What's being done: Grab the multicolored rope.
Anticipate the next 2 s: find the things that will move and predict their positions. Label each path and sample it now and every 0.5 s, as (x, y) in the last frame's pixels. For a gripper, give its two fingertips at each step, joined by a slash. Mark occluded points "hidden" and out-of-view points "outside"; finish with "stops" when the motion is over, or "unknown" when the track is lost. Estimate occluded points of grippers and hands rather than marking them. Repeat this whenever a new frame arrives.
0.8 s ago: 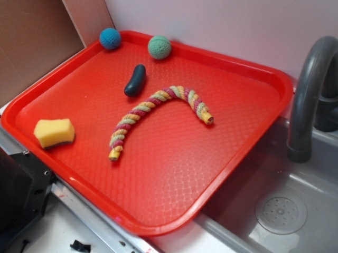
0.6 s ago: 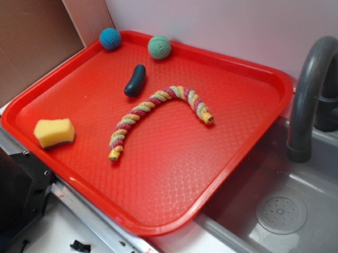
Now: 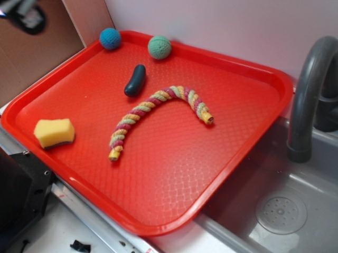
robot's right gripper: (29, 22)/(55, 34) (116, 45)/(140, 62) (164, 70)/(177, 92) (174, 91)/(183, 114) (180, 96)/(185, 111)

